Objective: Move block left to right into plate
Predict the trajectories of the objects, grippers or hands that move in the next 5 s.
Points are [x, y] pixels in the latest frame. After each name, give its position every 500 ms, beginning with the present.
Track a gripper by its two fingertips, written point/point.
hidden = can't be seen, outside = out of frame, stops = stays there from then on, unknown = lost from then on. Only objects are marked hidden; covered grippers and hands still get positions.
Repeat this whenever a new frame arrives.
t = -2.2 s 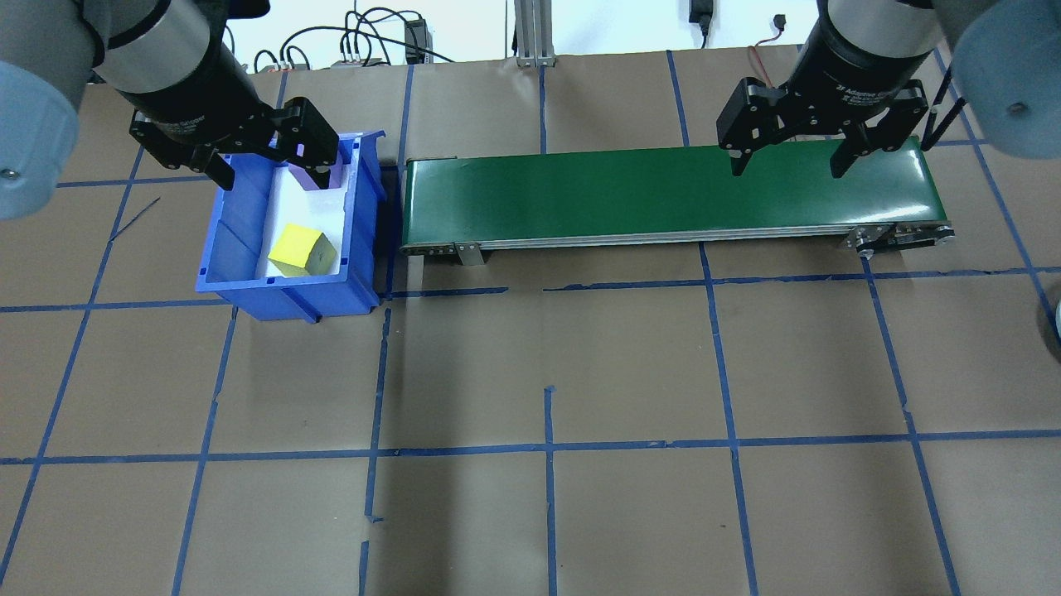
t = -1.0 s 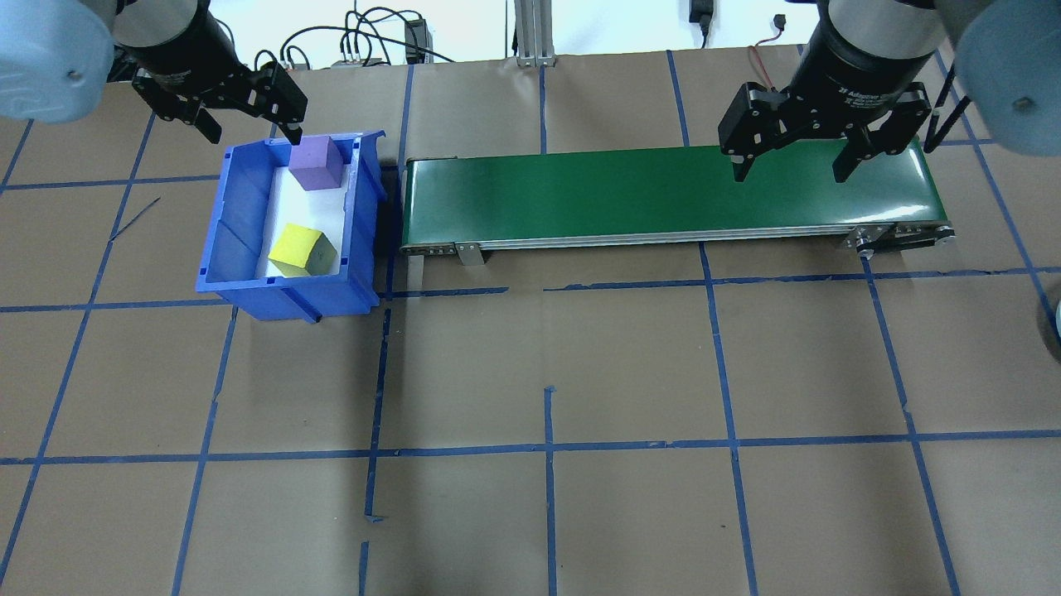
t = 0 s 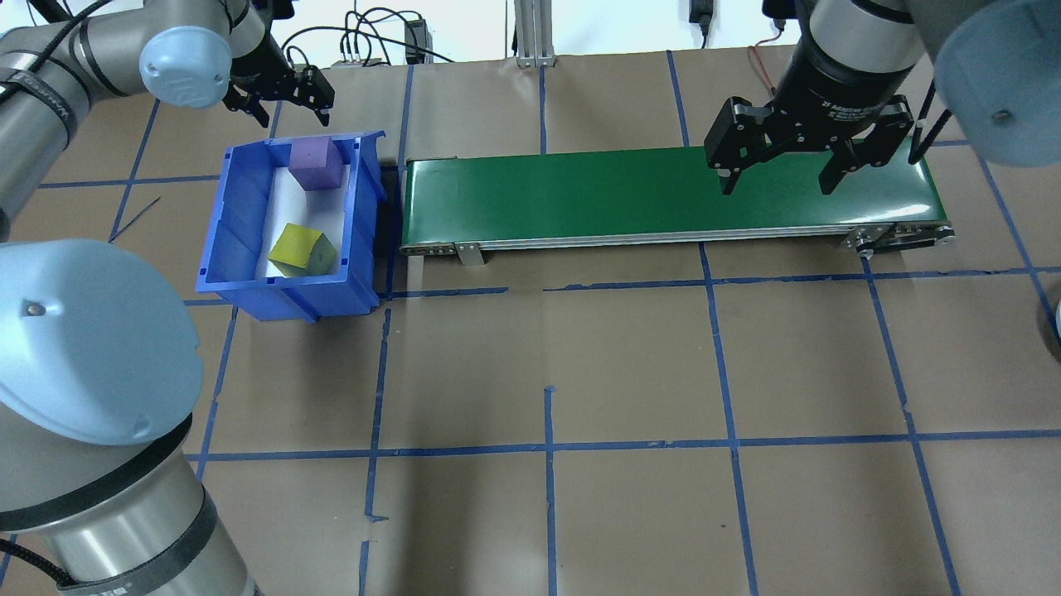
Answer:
purple block: [317, 162] [317, 163] [308, 159] [284, 132] [368, 124] [444, 163] [466, 178] [476, 184] [499, 182] [521, 179] [543, 179]
robot's left gripper: [269, 122]/[325, 120] [298, 158]/[340, 157] [309, 161]/[331, 160] [280, 134]/[307, 132] [362, 120]/[390, 119] [450, 158]/[474, 159] [447, 183]/[503, 185] [446, 163]/[506, 164] [410, 114]/[476, 112] [286, 123]/[355, 119] [252, 186]/[310, 199]

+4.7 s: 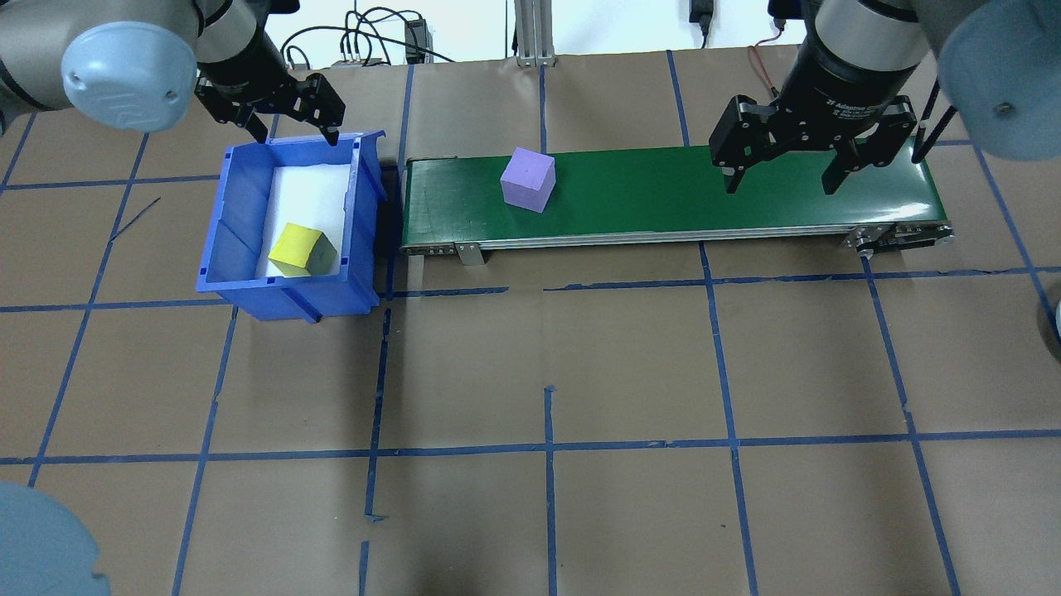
purple block: [527, 179] [551, 179] [574, 178] [597, 176] [620, 175] [643, 173] [667, 172] [688, 172] [711, 171] [734, 171] [756, 169]
yellow block: [302, 252] [302, 252] [302, 252] [299, 249] [294, 197] [332, 156] [433, 181] [442, 192] [444, 189] [459, 186] [479, 184]
robot's left gripper: [268, 139]/[334, 141] [252, 207]/[307, 222] [275, 242]/[324, 256] [298, 253]/[323, 260] [271, 190]/[303, 193] [326, 142]/[362, 142] [425, 180]/[459, 183] [433, 188]/[466, 191] [429, 182]/[471, 186] [421, 166]/[479, 172] [374, 126]/[445, 130]
robot's right gripper: [731, 186]/[822, 188] [731, 187]/[822, 188] [731, 187]/[822, 188] [732, 186]/[823, 187] [732, 186]/[823, 187] [757, 156]/[847, 162] [851, 115]/[927, 133] [829, 121]/[883, 145] [803, 132]/[849, 158] stops

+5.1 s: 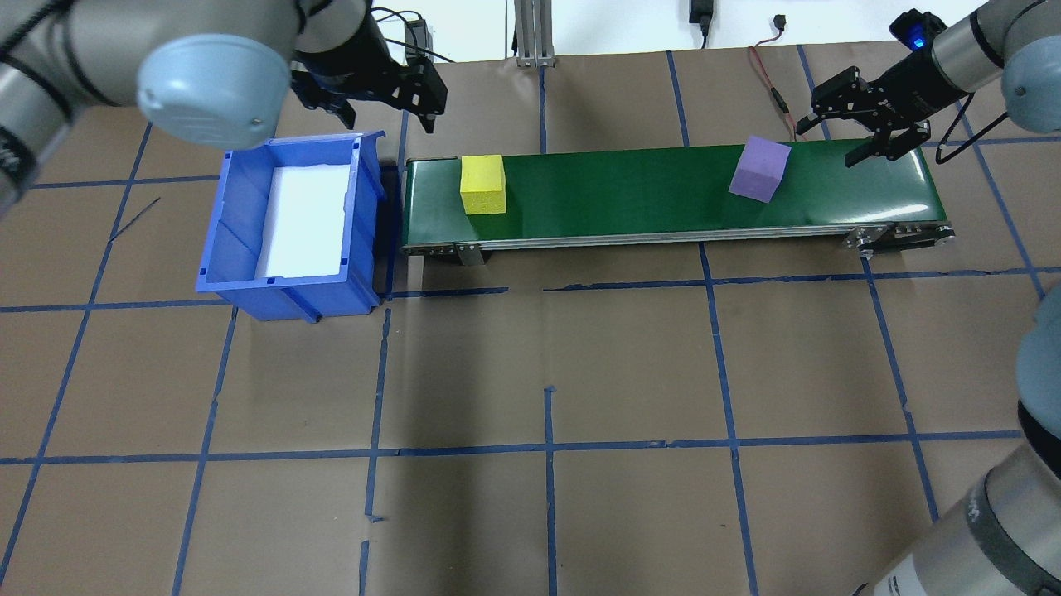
purple block: [759, 169] [783, 167] [804, 167] [829, 170] [884, 169] [997, 204] hidden hidden hidden hidden hidden
yellow block: [482, 184] [507, 182] [529, 182] [550, 181] [572, 180] [595, 179] [618, 178] [640, 177] [662, 175] [687, 174] [710, 174]
robot's left gripper: [354, 124]/[428, 127] [263, 157]/[350, 156] stops
robot's right gripper: [798, 131]/[843, 162] [797, 128]/[841, 160] [791, 135]/[835, 167] [801, 159]/[828, 176] [856, 178]/[861, 179] [1009, 197]/[1016, 197] outside outside outside [1013, 219]/outside [872, 166]/[932, 180]

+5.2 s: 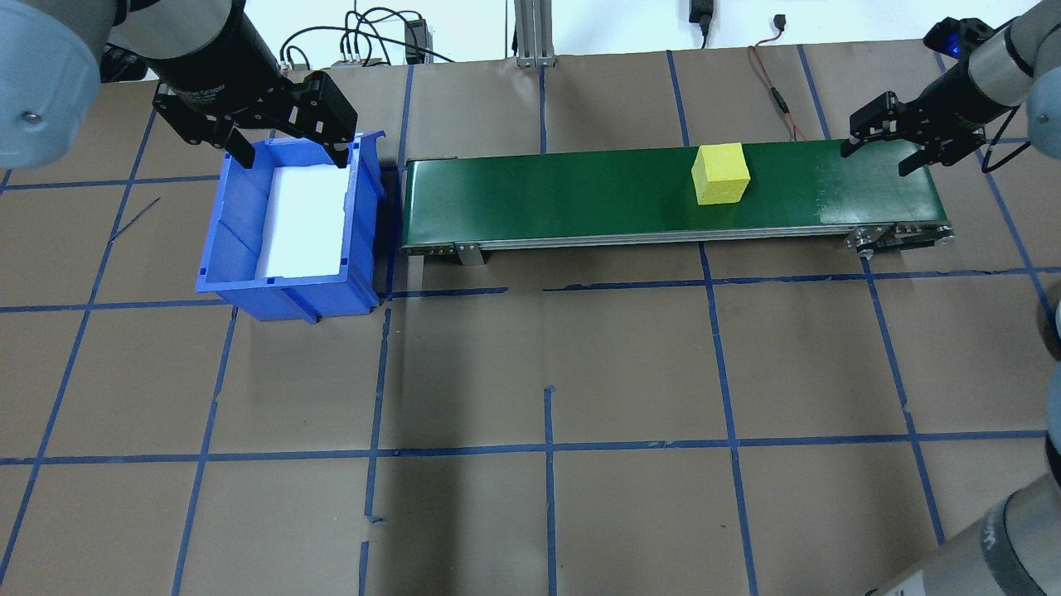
yellow block: [719, 174] [742, 172] [764, 172] [787, 170] [811, 169] [838, 169] [901, 182] [1010, 210] hidden hidden hidden
robot's right gripper: [845, 153]/[900, 171] [818, 142]/[868, 165] [794, 142]/[843, 160] [787, 148]/[836, 163] [786, 151]/[836, 165] [820, 168]/[842, 171] [866, 182]/[881, 181] [1022, 230]/[1038, 229] outside outside outside

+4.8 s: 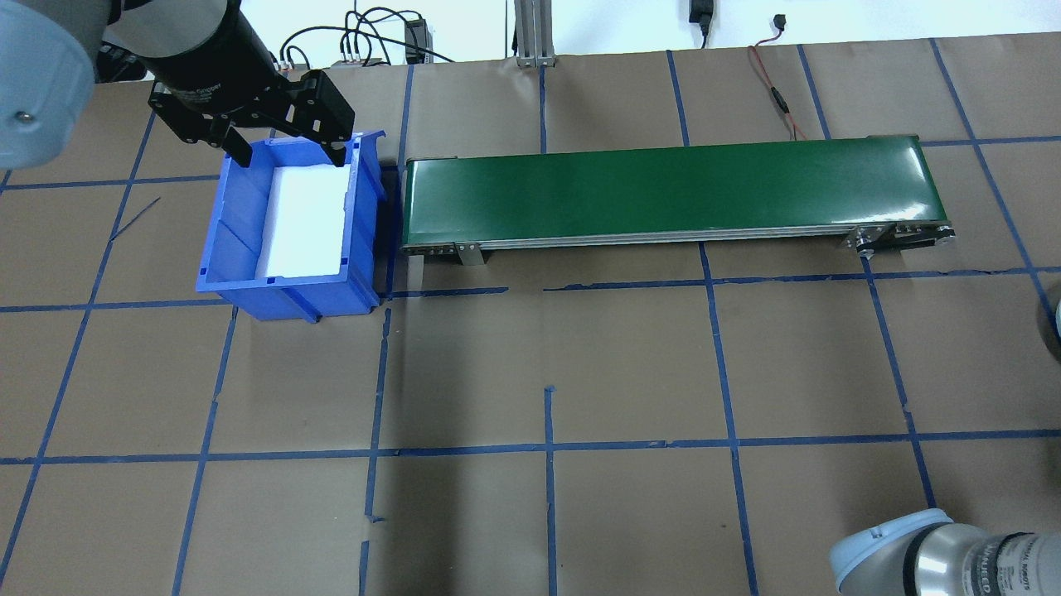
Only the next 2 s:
robot's right gripper: outside outside outside [873, 233]/[959, 235] [752, 233]/[845, 237]

